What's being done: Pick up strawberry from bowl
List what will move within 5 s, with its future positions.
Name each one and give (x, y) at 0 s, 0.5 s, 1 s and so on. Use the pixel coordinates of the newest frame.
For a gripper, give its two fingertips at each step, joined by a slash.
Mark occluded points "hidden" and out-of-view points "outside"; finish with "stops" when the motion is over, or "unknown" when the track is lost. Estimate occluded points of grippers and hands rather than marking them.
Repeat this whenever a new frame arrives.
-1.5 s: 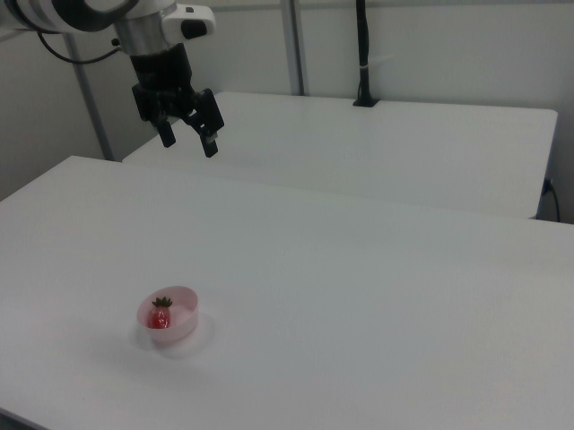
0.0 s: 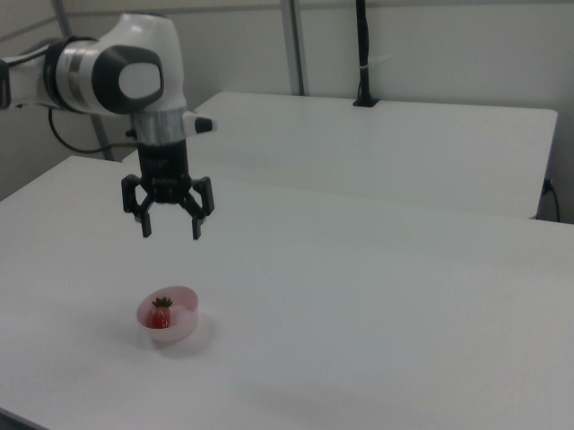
red strawberry: (160, 315) (160, 315) (160, 315) (160, 315) (163, 315) (164, 314) (166, 314) (168, 310) (172, 298) (175, 287) (200, 288)
gripper: (195, 237)/(148, 235) (171, 276)/(146, 275) (187, 297)/(149, 300) (184, 302)/(145, 306) (177, 315)/(146, 318) (175, 321)/(150, 323) (176, 313)/(152, 315) (177, 314)/(150, 316) (174, 316)/(154, 318) (176, 301)/(156, 303) (208, 273)/(188, 274)

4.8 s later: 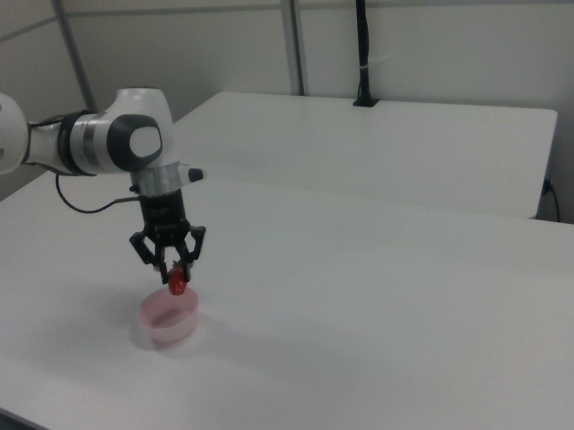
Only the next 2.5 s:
red strawberry: (178, 279) (233, 300) (288, 320) (322, 333) (325, 333) (327, 333)
gripper: (186, 280)/(166, 282) (269, 284)/(249, 284) (327, 334)/(308, 332) (341, 327)/(304, 322) (312, 250)/(275, 242) (222, 186)/(189, 173)

